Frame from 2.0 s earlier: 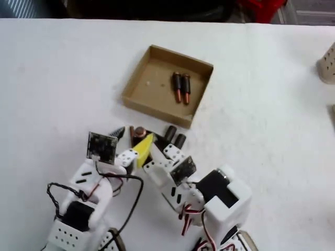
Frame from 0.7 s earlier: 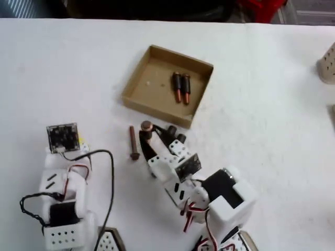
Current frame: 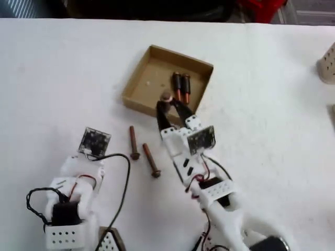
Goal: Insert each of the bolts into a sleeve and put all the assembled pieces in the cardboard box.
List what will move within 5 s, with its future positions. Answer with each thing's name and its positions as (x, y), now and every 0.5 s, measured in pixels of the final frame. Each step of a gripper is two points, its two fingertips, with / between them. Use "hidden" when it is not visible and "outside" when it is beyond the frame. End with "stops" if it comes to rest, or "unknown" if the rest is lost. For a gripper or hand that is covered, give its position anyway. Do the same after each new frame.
copper bolt: (166, 104) (171, 85) (186, 79) (192, 84) (193, 88) (194, 89) (194, 89) hidden (194, 89) stops
black sleeve: (166, 102) (170, 83) (186, 74) hidden hidden hidden (193, 83) hidden (193, 83) stops
copper bolt in black sleeve: (177, 87) (177, 87) (177, 87) (174, 88) (168, 89) (165, 89) stops
copper bolt in black sleeve: (186, 88) (186, 88) (184, 89) (182, 89) (177, 89) stops
right gripper: (160, 102)/(173, 99) (164, 85)/(176, 82) (180, 75)/(191, 73) (186, 80)/(198, 78) (187, 85)/(202, 82) (189, 95)/(205, 92) (185, 118)/(201, 115) (177, 139)/(193, 138) (174, 142)/(189, 142) (175, 142)/(187, 142) (198, 146)/(209, 147)

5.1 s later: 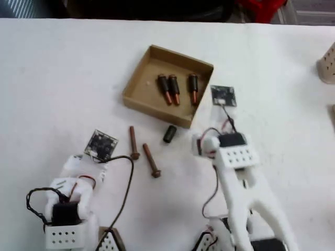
copper bolt: (152, 161) (152, 161) (152, 161) (152, 161) (152, 161) hidden hidden hidden (158, 160) (159, 161) hidden
left gripper: (91, 160)/(98, 163) (88, 158)/(96, 161) (82, 155)/(90, 158) (109, 155)/(115, 161) (135, 166)/(139, 175) (153, 163)/(157, 175) (159, 156)/(166, 169) (157, 156)/(159, 173) (155, 157)/(151, 169) (159, 153)/(158, 164) (161, 142)/(163, 151)
right gripper: (202, 147)/(214, 147) (244, 168)/(255, 172) (248, 175)/(259, 177) (248, 175)/(259, 177) (247, 175)/(258, 178) stops

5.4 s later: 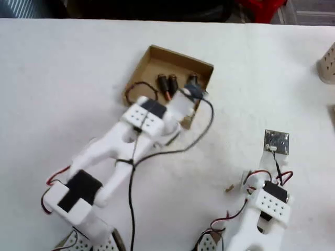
black sleeve: hidden hidden hidden (213, 131) (191, 115) (163, 95) (145, 93) (143, 118) (146, 136) (147, 140) (147, 140)
left gripper: (163, 133)/(167, 140) (120, 120)/(128, 123) (89, 126)/(97, 127) (86, 130)/(95, 131) (85, 131)/(94, 131) (85, 131)/(94, 131) (85, 131)/(94, 131) (85, 131)/(94, 131) (85, 131)/(94, 131) (87, 131)/(96, 131) (104, 110)/(112, 110)
right gripper: (246, 177)/(257, 179) (245, 176)/(256, 178) (236, 168)/(248, 168) (212, 138)/(224, 136) (185, 116)/(196, 113) (157, 96)/(169, 92) (139, 94)/(150, 89) (137, 119)/(148, 113) (141, 137)/(151, 132) (141, 141)/(152, 135) (141, 141)/(152, 135)

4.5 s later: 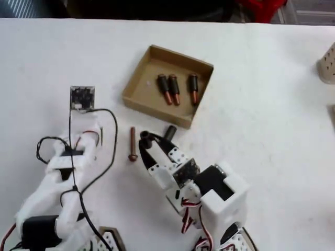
black sleeve: (147, 140) (147, 140) (147, 140) (147, 140) (146, 141) (144, 143) (141, 145) (142, 144) (143, 143) stops
copper bolt: hidden hidden (107, 98) (121, 106) (132, 114) (136, 116) (136, 116) (136, 118) (138, 123) (141, 128) (142, 131)
left gripper: (87, 131)/(96, 131) (104, 109)/(112, 109) (103, 94)/(112, 94) (116, 100)/(126, 100) (127, 108)/(139, 109) (130, 110)/(141, 110) (131, 110)/(142, 110) (130, 111)/(141, 111) (132, 116)/(143, 117) (135, 122)/(145, 123) (136, 125)/(147, 126)
right gripper: (141, 141)/(152, 135) (141, 141)/(152, 135) (141, 141)/(152, 135) (141, 142)/(152, 136) (140, 143)/(151, 136) (138, 144)/(149, 138) (136, 147)/(146, 141) (137, 146)/(147, 139) (138, 145)/(149, 139) stops

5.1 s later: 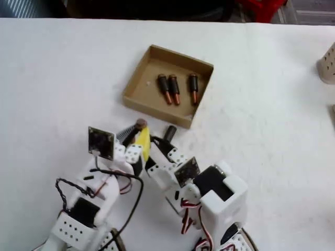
black sleeve: (145, 142) (145, 142) (145, 141) (146, 141) (146, 141) (159, 128) (171, 111) (180, 91) (190, 71) (186, 82) (183, 88)
copper bolt: (142, 131) (143, 131) (144, 134) (145, 138) (147, 142) (160, 130) (171, 114) (181, 94) (191, 75) (186, 87) (184, 94)
left gripper: (136, 125)/(147, 127) (136, 126)/(170, 137) (119, 122)/(155, 133) (91, 115)/(116, 118) (63, 108)/(76, 102) (73, 141)/(87, 140) (78, 156)/(93, 158) (81, 160)/(96, 163) (84, 163)/(99, 167) stops
right gripper: (140, 143)/(150, 138) (140, 143)/(150, 138) (140, 143)/(151, 137) (140, 142)/(151, 137) (141, 142)/(152, 136) (154, 129)/(166, 125) (165, 112)/(177, 108) (175, 92)/(186, 89) (184, 72)/(196, 70) (180, 82)/(193, 79) (180, 82)/(193, 79)

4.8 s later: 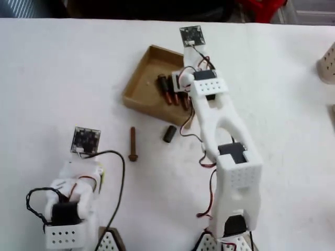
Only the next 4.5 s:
black sleeve: (170, 134) (170, 134) hidden hidden hidden hidden (174, 139) (197, 149) (224, 167) (229, 170)
left gripper: (84, 163)/(99, 167) (84, 163)/(99, 167) (84, 163)/(99, 167) (84, 163)/(99, 167) (84, 163)/(99, 167) (84, 163)/(99, 167) (84, 163)/(99, 167) (84, 163)/(99, 167) (83, 159)/(100, 163) (93, 156)/(110, 161)
right gripper: (178, 87)/(191, 85) (180, 97)/(194, 95) (172, 123)/(186, 122) (166, 134)/(180, 135) (167, 135)/(180, 137) (167, 136)/(181, 138) (169, 138)/(180, 140) (193, 147)/(204, 150) (218, 164)/(230, 165) (224, 167)/(235, 168)

